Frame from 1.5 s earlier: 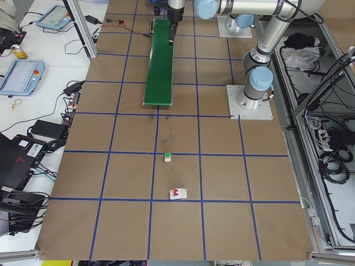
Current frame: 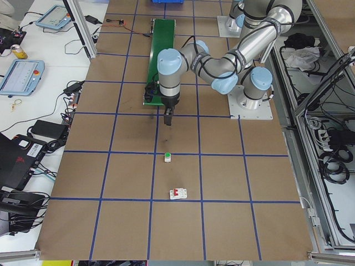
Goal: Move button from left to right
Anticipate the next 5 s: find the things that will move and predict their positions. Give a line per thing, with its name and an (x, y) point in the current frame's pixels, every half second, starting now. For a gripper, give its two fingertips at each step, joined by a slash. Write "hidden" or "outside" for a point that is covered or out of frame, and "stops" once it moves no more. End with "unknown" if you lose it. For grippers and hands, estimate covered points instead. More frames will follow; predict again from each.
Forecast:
green push button with white base: (168, 157) (168, 157) (168, 157) (168, 157) (167, 153) (164, 137) (160, 121) (157, 108) (153, 96) (152, 88) (154, 89)
robot gripper: (168, 125)/(169, 116) (166, 144)/(167, 135) (164, 162)/(166, 154) (164, 169)/(166, 159) (164, 165)/(165, 155) (161, 147)/(162, 138) (158, 128)/(159, 122) (155, 114)/(156, 109) (151, 101)/(152, 96) (150, 93)/(151, 88) (152, 95)/(153, 89)

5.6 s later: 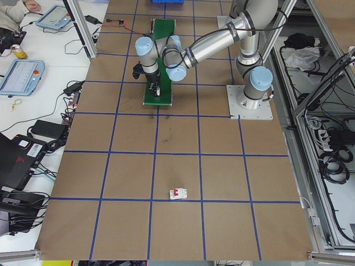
green push button with white base: (157, 91) (157, 84) (158, 77) (159, 71) (159, 65) (160, 60) (160, 54) (161, 48) (161, 42) hidden hidden
robot gripper: (155, 96)/(156, 90) (163, 79)/(164, 72) (167, 64)/(167, 56) (167, 58)/(167, 51) stops

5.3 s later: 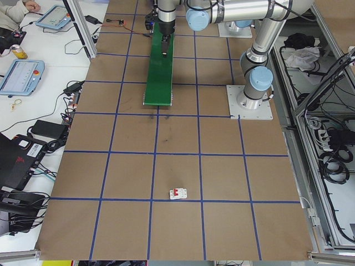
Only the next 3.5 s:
robot gripper: (164, 57)/(165, 50) (164, 58)/(165, 51) (166, 56)/(167, 49) (169, 55)/(169, 48) (170, 53)/(171, 47) stops

